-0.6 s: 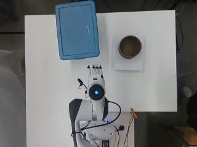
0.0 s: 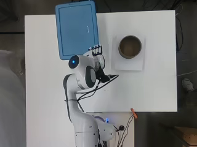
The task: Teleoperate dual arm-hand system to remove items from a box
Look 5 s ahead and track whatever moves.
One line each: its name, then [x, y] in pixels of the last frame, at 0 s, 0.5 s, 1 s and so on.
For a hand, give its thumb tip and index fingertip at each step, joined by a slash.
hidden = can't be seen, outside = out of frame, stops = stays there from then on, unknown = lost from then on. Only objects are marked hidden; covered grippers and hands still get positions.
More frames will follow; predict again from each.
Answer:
blue plastic lid: [77, 30] [77, 30] [77, 30] [77, 30] [77, 29] [76, 22] [75, 10] [75, 10] [75, 10] hidden hidden
five-fingered robot hand: [87, 55]/[90, 48] [83, 54]/[86, 47] [78, 53]/[81, 46] [77, 53]/[80, 46] [77, 53]/[79, 47] [75, 51]/[77, 44] [76, 44]/[79, 37] [79, 41]/[81, 33] [80, 41]/[82, 33] [78, 38]/[80, 30] [75, 34]/[78, 25]

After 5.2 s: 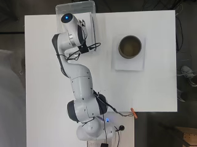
red snack packet: hidden hidden hidden hidden hidden hidden [84, 38] [108, 40] [132, 43] [134, 45] [131, 47]
five-fingered robot hand: [73, 32]/[76, 22] [72, 32]/[75, 24] [71, 33]/[73, 25] [70, 33]/[72, 25] [72, 35]/[74, 26] [79, 40]/[80, 29] [85, 44]/[86, 32] [108, 47]/[110, 35] [131, 50]/[135, 38] [133, 50]/[137, 38] [161, 73]/[167, 62]

